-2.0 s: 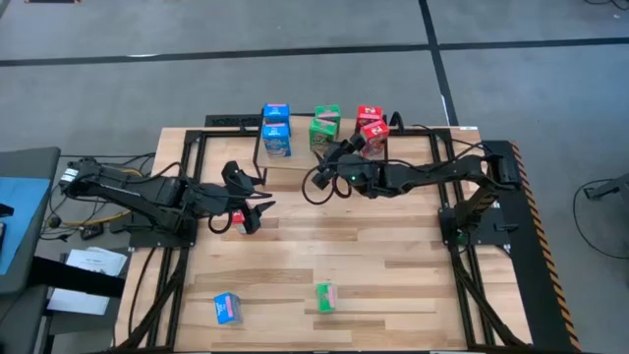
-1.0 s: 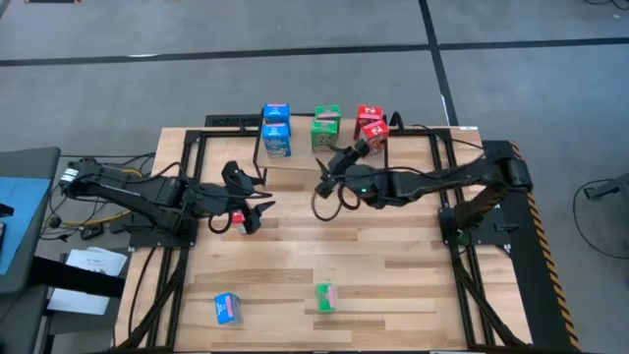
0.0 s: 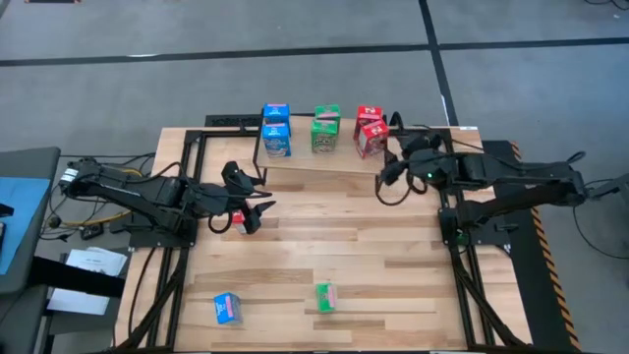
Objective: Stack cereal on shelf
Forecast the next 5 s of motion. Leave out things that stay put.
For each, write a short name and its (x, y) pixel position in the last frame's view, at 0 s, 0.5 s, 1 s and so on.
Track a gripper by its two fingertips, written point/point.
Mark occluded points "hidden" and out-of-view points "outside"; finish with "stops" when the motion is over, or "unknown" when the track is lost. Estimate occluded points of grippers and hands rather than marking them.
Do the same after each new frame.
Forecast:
robot's right gripper: (382, 148)/(396, 138) (384, 161)/(397, 150) (382, 149)/(395, 139) (380, 143)/(393, 134) (377, 147)/(389, 137) (380, 142)/(392, 133) (374, 145)/(386, 135) (372, 149)/(384, 139) (367, 164)/(377, 153) (361, 194)/(365, 180) (362, 201)/(365, 187)

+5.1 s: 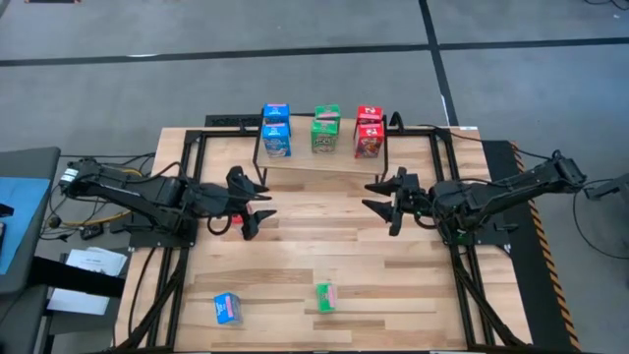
red cereal box: (243, 218) (243, 218) (243, 218) (243, 218) (243, 218) (243, 218) (243, 218) (245, 219) (248, 220) (253, 221) (262, 221)
robot's left gripper: (270, 189)/(277, 209) (271, 190)/(277, 213) (257, 185)/(268, 204) (232, 196)/(250, 206) (233, 204)/(252, 214) (232, 208)/(251, 216) (236, 209)/(251, 216) (239, 212)/(251, 218) (241, 212)/(250, 218) (244, 215)/(253, 222) (258, 216)/(264, 224)

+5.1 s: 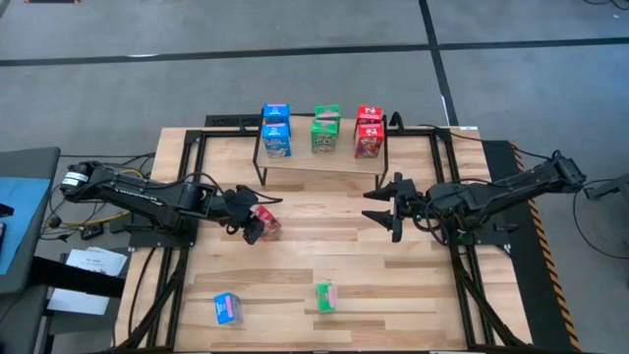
red cereal box: (264, 221) (271, 222) (281, 224) (291, 226) (301, 228) (302, 226) (304, 224) (306, 222) (307, 220) stops
robot's left gripper: (259, 216)/(265, 224) (263, 215)/(269, 224) (282, 211)/(284, 223) (289, 211)/(290, 224) (296, 218)/(295, 232) (304, 215)/(304, 229) (306, 213)/(306, 228) (308, 211)/(308, 226) (309, 209)/(310, 224) stops
robot's right gripper: (361, 213)/(363, 195) (358, 210)/(363, 190) (355, 218)/(356, 196) (339, 227)/(338, 202) (323, 230)/(323, 205) (319, 231)/(320, 208) (319, 234)/(320, 210) (319, 233)/(319, 210) (316, 226)/(318, 203) stops

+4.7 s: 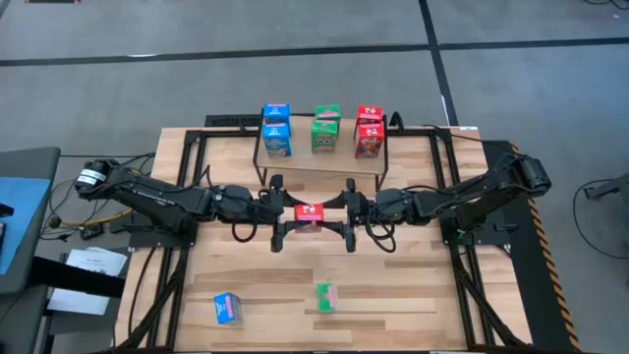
red cereal box: (309, 217) (309, 215) (309, 214) (309, 215) (320, 209) (347, 191) (371, 180) (376, 172) (372, 164) (368, 160) (368, 158)
robot's left gripper: (310, 207)/(311, 221) (310, 206)/(311, 221) (310, 201)/(312, 215) (312, 201)/(313, 217) (308, 193)/(310, 217) stops
robot's right gripper: (316, 222)/(317, 206) (316, 221)/(317, 207) (316, 221)/(317, 207) (316, 221)/(317, 207) (320, 218)/(322, 205) (345, 203)/(347, 188) (385, 184)/(388, 169) (381, 178)/(386, 165) (377, 169)/(382, 157) (372, 165)/(378, 154) (371, 165)/(377, 153)

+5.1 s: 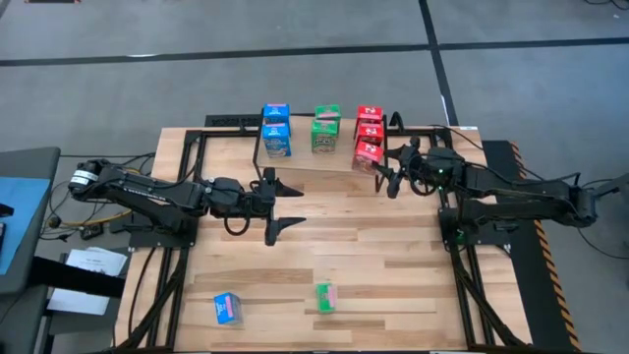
robot's left gripper: (304, 194)/(306, 217) (304, 194)/(305, 218) (303, 195)/(306, 217) (303, 195)/(306, 217) (303, 195)/(306, 217) (303, 195)/(306, 217) (303, 195)/(305, 218) (302, 196)/(305, 219) (302, 196)/(305, 218) (303, 193)/(305, 215) (291, 189)/(294, 211)
robot's right gripper: (371, 164)/(378, 152) (373, 165)/(381, 150) (382, 164)/(391, 151) (374, 183)/(379, 169) (361, 186)/(368, 172) (363, 178)/(371, 164) (363, 176)/(372, 163) (362, 182)/(370, 169) (358, 206)/(360, 191) (364, 210)/(362, 190) (363, 207)/(362, 186)

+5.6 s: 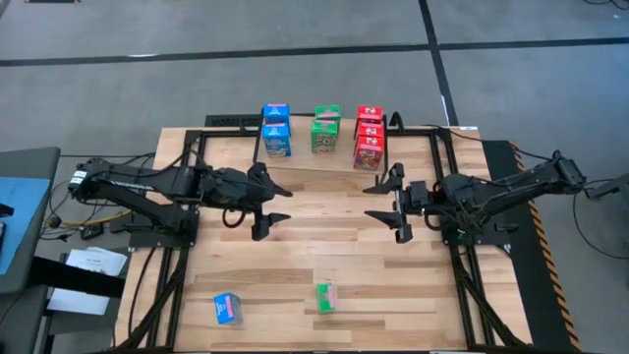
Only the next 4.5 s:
robot's left gripper: (288, 193)/(291, 215) (287, 193)/(289, 216) (285, 202)/(287, 223) (287, 192)/(289, 214) (263, 123)/(271, 143) (239, 111)/(261, 127) (253, 113)/(274, 128) (263, 129)/(280, 141) (275, 184)/(283, 200) (273, 219)/(279, 236)
robot's right gripper: (365, 212)/(363, 190) (363, 210)/(362, 189) (361, 205)/(361, 183) (360, 206)/(361, 185) (359, 181)/(363, 161) (361, 185)/(361, 164) (376, 223)/(369, 202) (370, 234)/(363, 213) (349, 247)/(338, 227) (352, 268)/(338, 252)

